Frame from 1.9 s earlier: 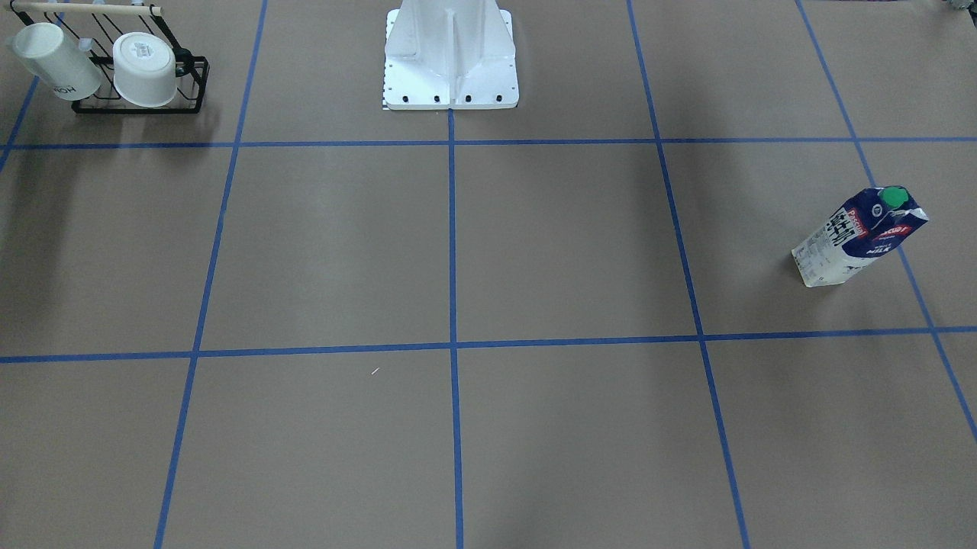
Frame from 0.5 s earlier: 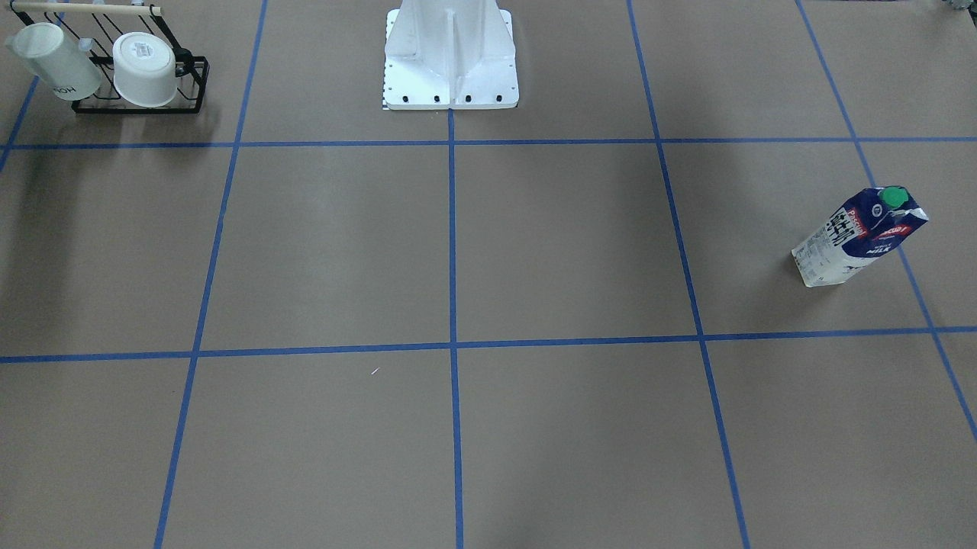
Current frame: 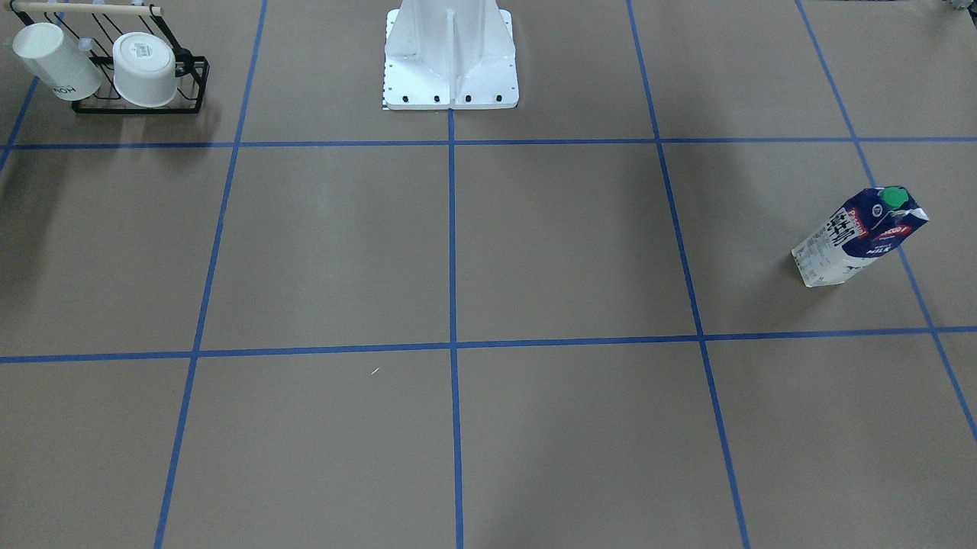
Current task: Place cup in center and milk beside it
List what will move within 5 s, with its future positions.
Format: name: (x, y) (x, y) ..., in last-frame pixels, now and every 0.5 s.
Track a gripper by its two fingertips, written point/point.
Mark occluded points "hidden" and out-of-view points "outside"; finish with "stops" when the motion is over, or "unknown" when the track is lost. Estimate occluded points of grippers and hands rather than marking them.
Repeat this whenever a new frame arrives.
white mug: hidden hidden hidden hidden hidden hidden hidden (385, 236) (414, 227) (430, 224) (434, 226)
robot's right gripper: outside outside outside outside outside (137, 324)/(134, 325) (327, 273)/(324, 273) (416, 231)/(413, 231) (446, 219)/(444, 219) (456, 223)/(453, 223) (462, 222)/(459, 222)

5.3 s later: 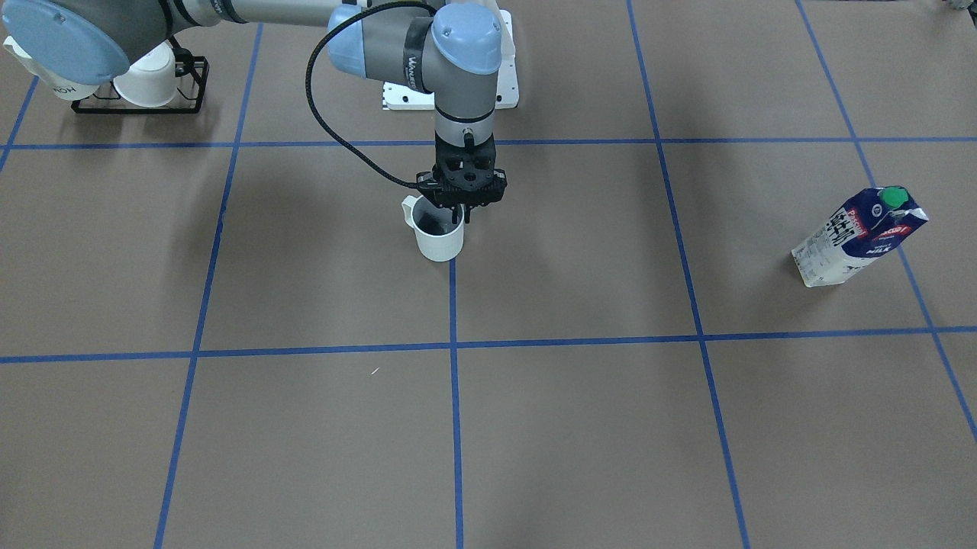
blue and white milk carton: (858, 236) (858, 236) (858, 236) (858, 236) (858, 236) (858, 236) (858, 236) (858, 236) (858, 236) (855, 236) (834, 234)
robot's left gripper: outside outside outside outside outside outside/(927, 166) (936, 192)/(881, 188) (922, 206)/(868, 204) (902, 214)/(852, 212) (891, 219)/(863, 218) (881, 213)/(852, 212)
robot's right gripper: (464, 222)/(458, 222) (488, 214)/(445, 218) (350, 287)/(275, 298) outside outside outside stops

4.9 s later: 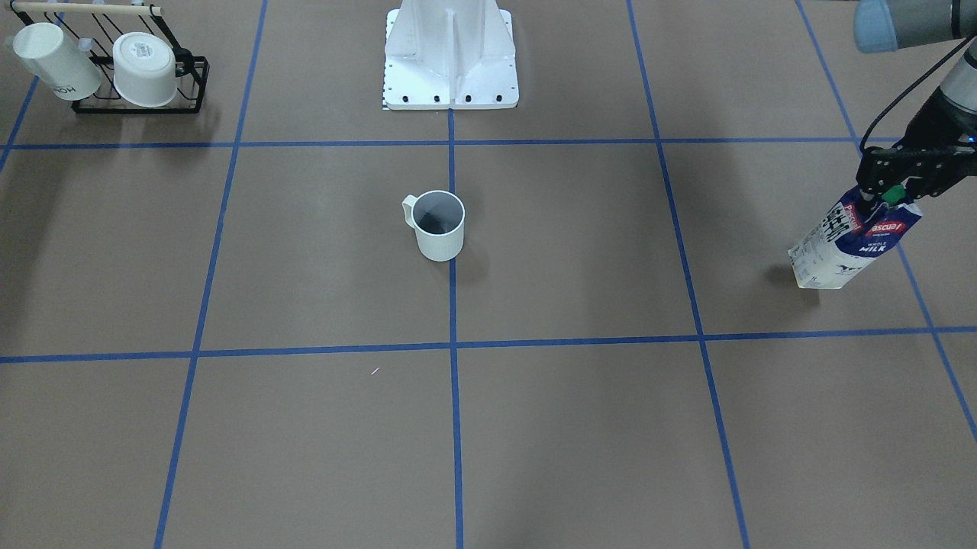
blue and white milk carton: (853, 236) (735, 225) (617, 213) (526, 205) (512, 207) (499, 209) stops
robot's left gripper: (885, 213)/(856, 211) (796, 212)/(768, 212) (617, 188)/(588, 190) (539, 186)/(512, 187) (515, 194)/(488, 194) (511, 195)/(483, 194) (540, 185)/(480, 184) (629, 178)/(562, 175) (860, 208)/(785, 196) outside outside

